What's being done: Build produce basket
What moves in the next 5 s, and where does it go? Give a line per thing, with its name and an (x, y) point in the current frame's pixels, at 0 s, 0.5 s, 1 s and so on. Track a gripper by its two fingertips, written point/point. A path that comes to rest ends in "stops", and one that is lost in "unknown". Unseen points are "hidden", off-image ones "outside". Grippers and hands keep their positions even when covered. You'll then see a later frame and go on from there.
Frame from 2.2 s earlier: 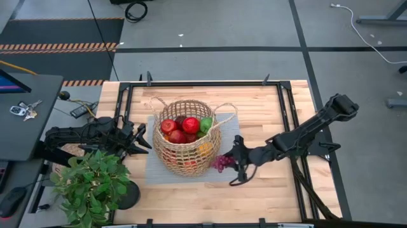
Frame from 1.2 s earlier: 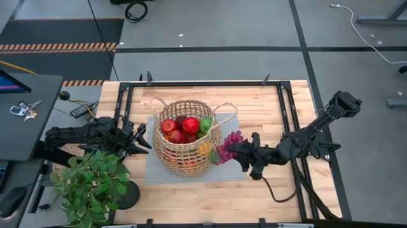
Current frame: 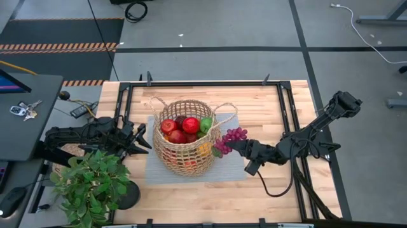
purple grape bunch: (229, 141) (226, 136) (221, 139) (221, 139) (212, 127) (182, 124) (178, 122) (176, 122) (175, 121) stops
robot's right gripper: (225, 144)/(226, 144) (222, 140)/(224, 132) (221, 141)/(223, 135) (221, 142)/(222, 135) (213, 129)/(215, 123) (182, 129)/(184, 122) (179, 126)/(181, 119) (179, 119)/(181, 113) (180, 120)/(182, 112) (181, 117)/(186, 101) (218, 125)/(220, 105)

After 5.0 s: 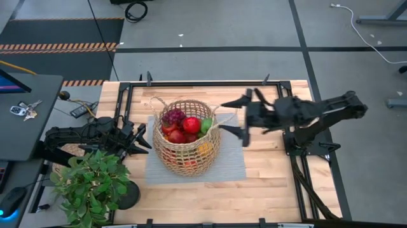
robot's right gripper: (218, 125)/(220, 105) (243, 134)/(243, 118) (250, 133)/(249, 118) (252, 141)/(248, 125) (254, 142)/(249, 126) (255, 136)/(251, 121) (254, 132)/(251, 117) (256, 133)/(253, 117) (253, 132)/(251, 117) (251, 134)/(250, 118) (248, 131)/(249, 116)

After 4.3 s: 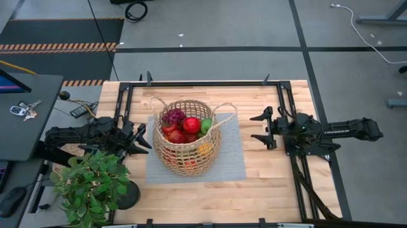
robot's right gripper: (251, 134)/(249, 119) (250, 133)/(250, 117) (247, 130)/(249, 114) (245, 130)/(247, 116) (246, 129)/(247, 117) stops

